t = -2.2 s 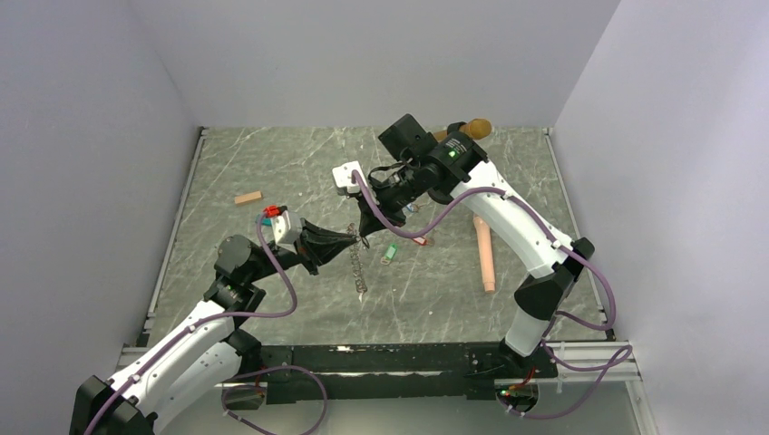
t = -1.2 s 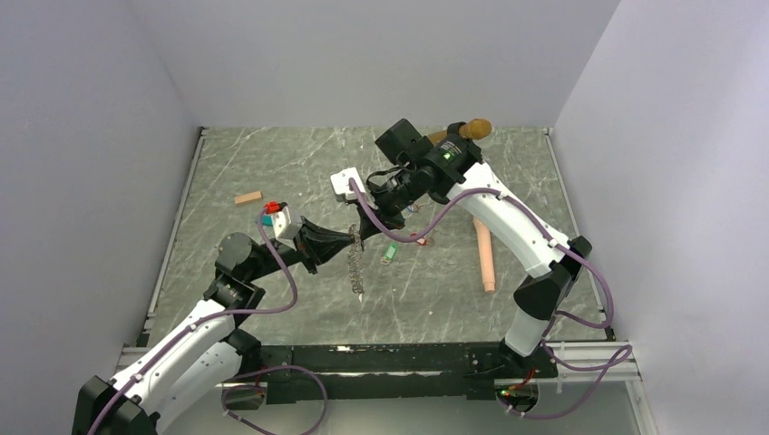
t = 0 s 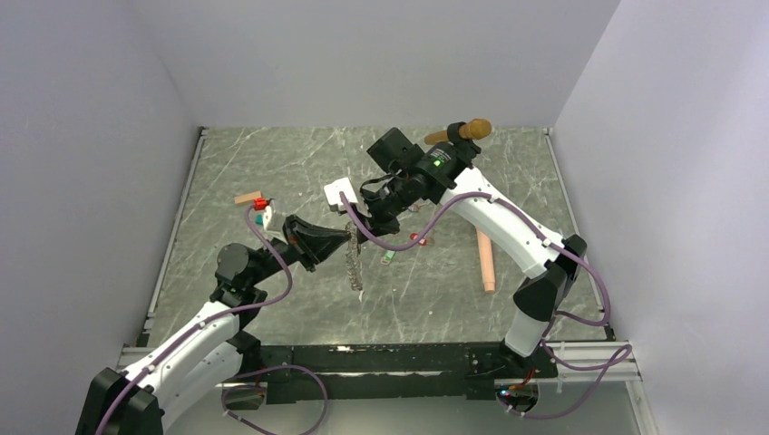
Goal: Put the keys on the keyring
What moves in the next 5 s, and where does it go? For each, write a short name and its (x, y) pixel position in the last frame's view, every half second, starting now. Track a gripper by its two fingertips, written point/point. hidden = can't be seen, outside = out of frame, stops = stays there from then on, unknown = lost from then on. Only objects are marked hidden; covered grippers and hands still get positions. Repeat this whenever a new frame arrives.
metal keyring disc with small rings: (353, 257) (354, 257) (354, 257) (353, 257) (354, 256) (364, 252) (370, 250) stops
key with black tag: (359, 245) (359, 246) (358, 247) (357, 249) (359, 248) (370, 246) (377, 245) stops
robot's left gripper: (349, 232)/(349, 232) (346, 230)/(346, 230) (353, 238)/(353, 238) (351, 236)/(351, 236) (351, 235)/(351, 235) (340, 216)/(350, 241) (342, 222)/(348, 245) (367, 232)/(369, 243) (374, 229)/(376, 234) stops
robot's right gripper: (358, 242)/(358, 242) (363, 243)/(361, 236) (362, 233)/(360, 228) (358, 240)/(357, 236) (355, 241)/(355, 241) (364, 241)/(364, 241) (378, 237)/(378, 237) stops

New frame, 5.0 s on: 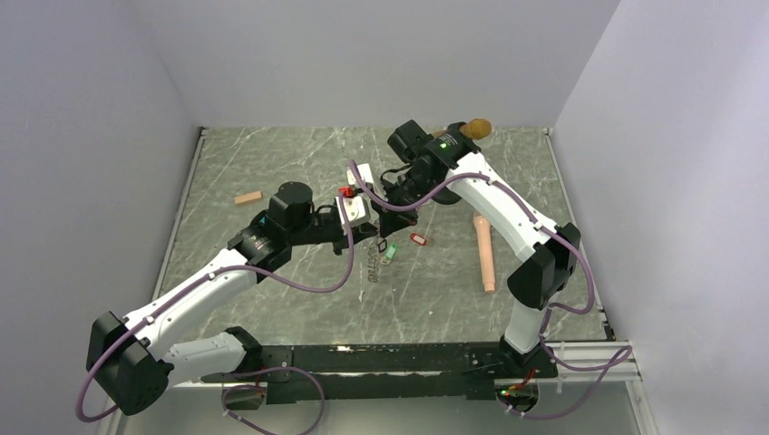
robot's left gripper: (376, 230)/(377, 232) (376, 231)/(376, 231) (377, 229)/(377, 229) (374, 223)/(374, 223) (370, 220)/(370, 220) (360, 214)/(367, 223) (361, 208)/(366, 226) (376, 222)/(378, 236) (383, 227)/(383, 229) (381, 228)/(381, 228) (376, 229)/(376, 229)

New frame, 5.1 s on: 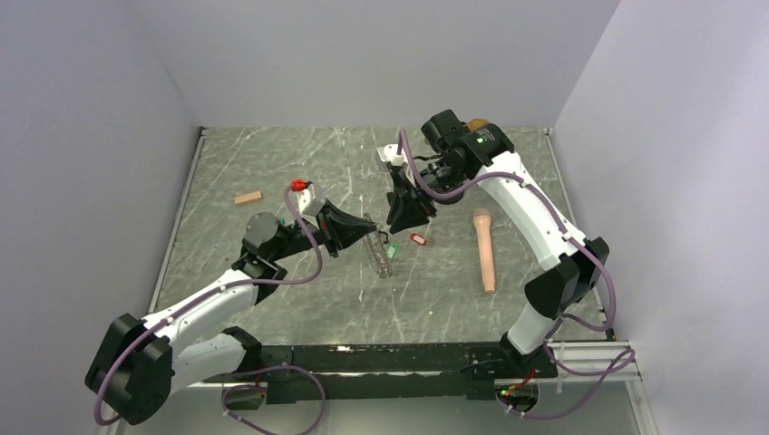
metal keyring disc with small rings: (377, 245) (379, 240) (377, 242) (376, 243) (375, 243) (374, 243) (368, 247) stops
key with black tag: (383, 236) (383, 225) (383, 230) (382, 231) (380, 231) (376, 232) (373, 241) stops
robot's right gripper: (389, 231)/(387, 225) (389, 224)/(387, 218) (386, 221)/(384, 215) (383, 223)/(382, 220) (381, 224)/(381, 223) (380, 225)/(380, 225) (373, 240)/(373, 240) (373, 242)/(372, 240) (376, 236)/(374, 231) stops

